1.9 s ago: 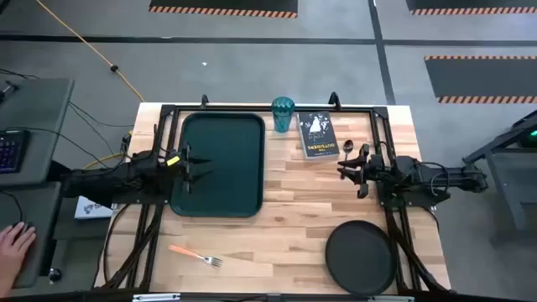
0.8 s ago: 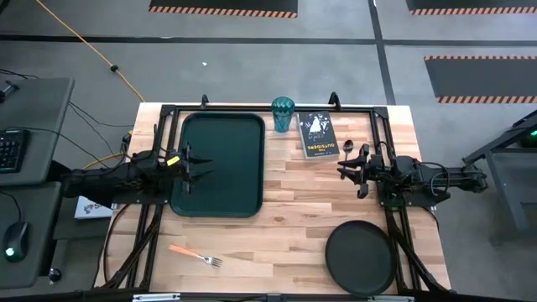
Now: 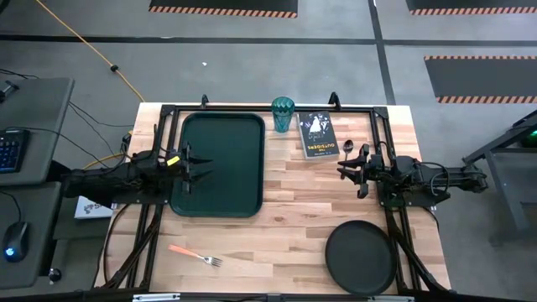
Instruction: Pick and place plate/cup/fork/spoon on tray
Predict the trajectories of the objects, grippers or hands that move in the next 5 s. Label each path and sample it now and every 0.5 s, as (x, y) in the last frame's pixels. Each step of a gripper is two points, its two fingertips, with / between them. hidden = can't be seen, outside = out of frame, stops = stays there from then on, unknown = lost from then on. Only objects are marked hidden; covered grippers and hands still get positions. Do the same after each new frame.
dark green tray: (219, 164) (219, 164) (219, 164) (219, 164) (219, 164) (219, 164) (219, 164) (219, 164) (219, 164) (225, 166) (241, 170)
left gripper: (213, 160)/(213, 171) (213, 160)/(213, 171) (213, 160)/(213, 171) (213, 160)/(213, 171) (212, 156)/(212, 166) (210, 151)/(210, 162) (225, 154)/(225, 164) (242, 152)/(242, 158) (237, 162)/(237, 167) (233, 175)/(233, 179) (254, 180)/(253, 183)

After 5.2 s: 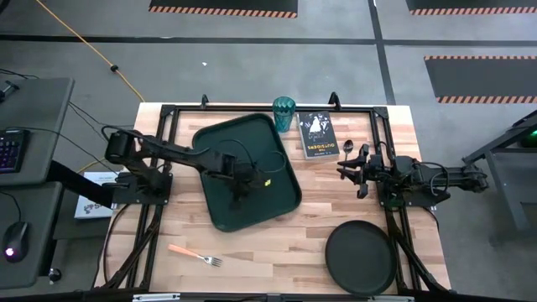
dark green tray: (247, 172) (247, 172) (245, 173) (243, 175) (242, 176) (247, 177) (255, 178) (260, 175) (260, 175) (260, 177) (259, 185)
left gripper: (262, 181)/(261, 185) (235, 150)/(236, 154) (220, 139)/(221, 143) (230, 154)/(230, 157) (249, 172)/(248, 175) (272, 184)/(271, 187) (287, 184)/(286, 188) (285, 170)/(284, 173) (246, 157)/(245, 160) (238, 167)/(237, 171) (241, 178)/(240, 181)

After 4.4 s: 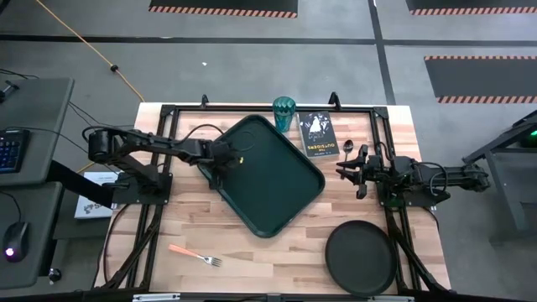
dark green tray: (260, 175) (259, 183) (258, 191) (258, 193) (258, 193) (258, 193) (258, 193) (258, 193) (253, 190) (245, 184) (244, 183)
left gripper: (237, 165)/(237, 169) (241, 176)/(240, 179) (244, 186)/(243, 189) (261, 183)/(260, 186) (249, 172)/(248, 175) (247, 170)/(246, 173) (248, 169)/(248, 172) (248, 169)/(248, 172) (242, 167)/(241, 169) (230, 161)/(229, 165) (226, 160)/(225, 164)
right gripper: (336, 164)/(336, 170) (336, 164)/(336, 170) (336, 164)/(336, 170) (337, 162)/(337, 169) (341, 156)/(341, 162) (336, 160)/(336, 167) (305, 180)/(306, 186) (312, 197)/(315, 205) (311, 185)/(314, 190) (302, 175)/(303, 181) (302, 177)/(304, 183)

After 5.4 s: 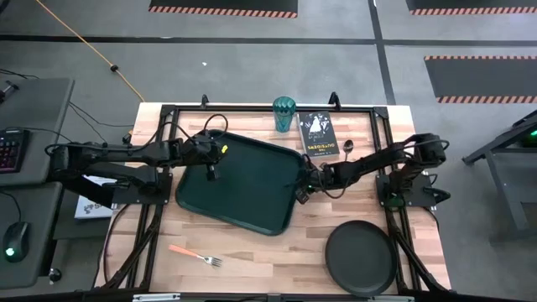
dark green tray: (241, 182) (232, 174) stops
teal plastic cup: (284, 114) (284, 114) (284, 114) (284, 114) (284, 114) hidden hidden hidden (270, 153) (270, 149) (269, 147)
right gripper: (294, 179)/(296, 185) (282, 160)/(284, 166) (279, 139)/(282, 147) (277, 118)/(280, 128) (279, 107)/(289, 112) (280, 106)/(290, 110) (283, 106)/(290, 109) (282, 99)/(288, 102) (269, 136)/(276, 138) (265, 142)/(272, 144) (264, 139)/(272, 142)

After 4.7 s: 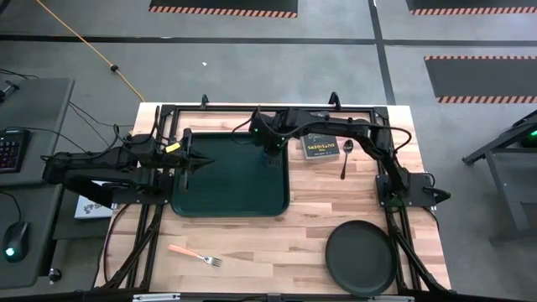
right gripper: (265, 140)/(272, 143) (264, 139)/(273, 142) (262, 138)/(273, 142) (267, 136)/(279, 141) (285, 143)/(296, 148) (312, 160)/(322, 165) (336, 164)/(346, 170) (335, 164)/(345, 171) (334, 173)/(344, 180) (333, 194)/(343, 201) (331, 215)/(341, 222)

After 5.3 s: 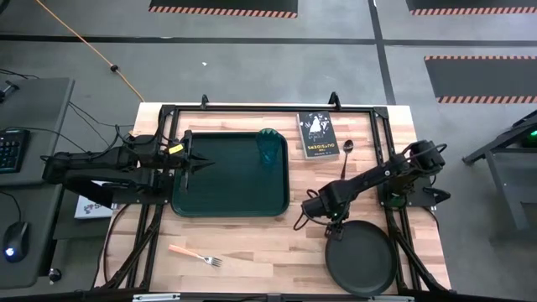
black round plate: (361, 258) (361, 258) (358, 258) (350, 260) (342, 261) (336, 263) (316, 253) (254, 213) (249, 202) (243, 191) (237, 180)
left gripper: (216, 161)/(216, 164) (216, 161)/(216, 164) (216, 161)/(216, 164) (216, 161)/(216, 164) (216, 161)/(216, 164) (216, 161)/(216, 164) (216, 161)/(216, 164) (215, 160)/(214, 163) (211, 163)/(210, 166) (208, 166)/(207, 168) (204, 169)/(203, 171)
right gripper: (331, 228)/(340, 235) (332, 231)/(340, 238) (333, 232)/(340, 239) (333, 231)/(338, 237) (332, 230)/(335, 235) (332, 230)/(334, 235) (328, 218)/(329, 222) (277, 192)/(279, 196) (272, 186)/(274, 190) (267, 180)/(268, 184) (263, 174)/(263, 178)

